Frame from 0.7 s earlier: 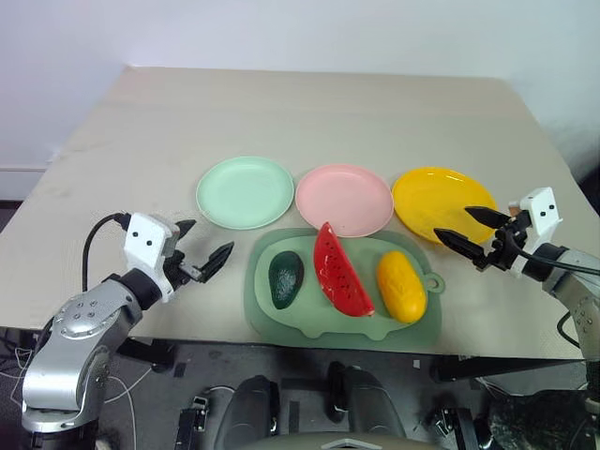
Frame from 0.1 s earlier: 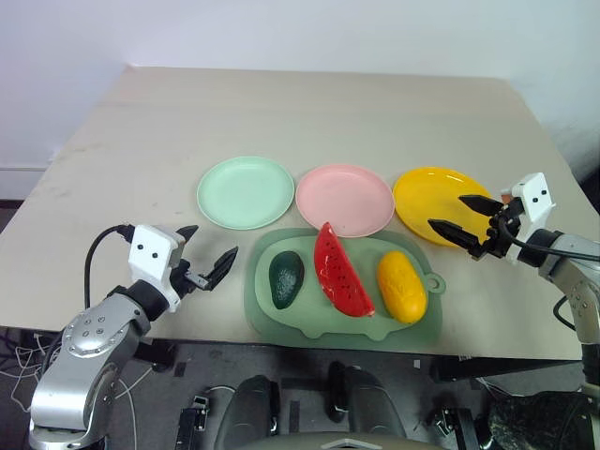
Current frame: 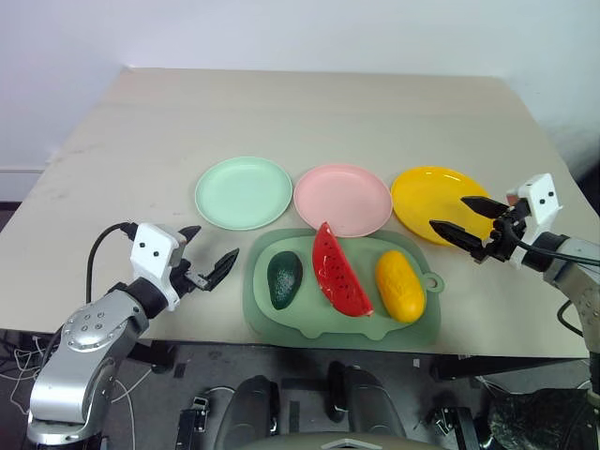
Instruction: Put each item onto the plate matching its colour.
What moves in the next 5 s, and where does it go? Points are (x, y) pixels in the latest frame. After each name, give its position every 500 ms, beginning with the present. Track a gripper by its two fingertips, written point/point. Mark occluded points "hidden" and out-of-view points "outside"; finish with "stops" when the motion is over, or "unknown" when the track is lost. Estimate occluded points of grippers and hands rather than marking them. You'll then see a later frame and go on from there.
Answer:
yellow mango: (401, 287) (401, 287) (401, 287) (418, 247) (440, 200) stops
red watermelon slice: (339, 273) (339, 273) (339, 273) (339, 273) (339, 273) (339, 273) (342, 276) (350, 274) (348, 228) (337, 186) (339, 186)
left gripper: (201, 226)/(239, 248) (201, 226)/(238, 248) (201, 227)/(236, 248) (192, 215)/(230, 235) (183, 202)/(224, 222) (195, 210)/(235, 231) (210, 212)/(248, 233) (211, 214)/(248, 235) (207, 213)/(246, 233) (213, 214)/(254, 235) (249, 229)/(288, 254)
right gripper: (428, 221)/(460, 198) (403, 250)/(435, 231) (378, 279)/(411, 264) (396, 254)/(424, 234) (421, 215)/(440, 192) (439, 189)/(474, 157) (371, 251)/(395, 215) (340, 287)/(362, 258) (339, 244)/(360, 218) (340, 204)/(361, 175) (376, 202)/(398, 161)

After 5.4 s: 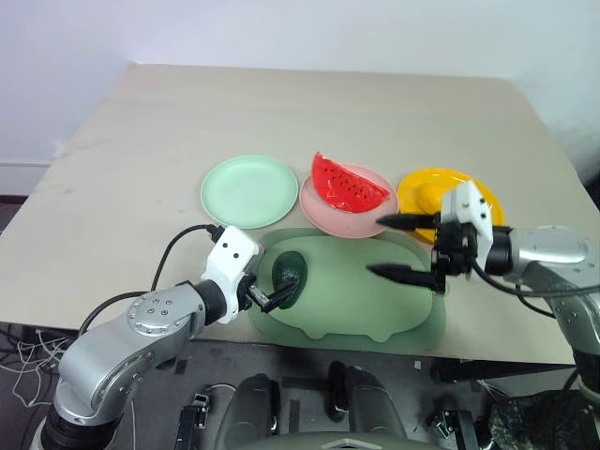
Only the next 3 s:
dark green avocado: (289, 278) (295, 270) (291, 266) (292, 263) (267, 225) (244, 195) (243, 197)
left gripper: (263, 256)/(298, 282) (273, 264)/(307, 286) (279, 256)/(312, 279) (282, 253)/(310, 273) (256, 214)/(287, 226) (221, 190)/(257, 198) (171, 219)/(214, 239)
right gripper: (367, 268)/(375, 221) (352, 292)/(361, 247) (349, 295)/(360, 249) (349, 295)/(360, 249) (350, 288)/(362, 245) (357, 276)/(371, 236) (383, 249)/(402, 218)

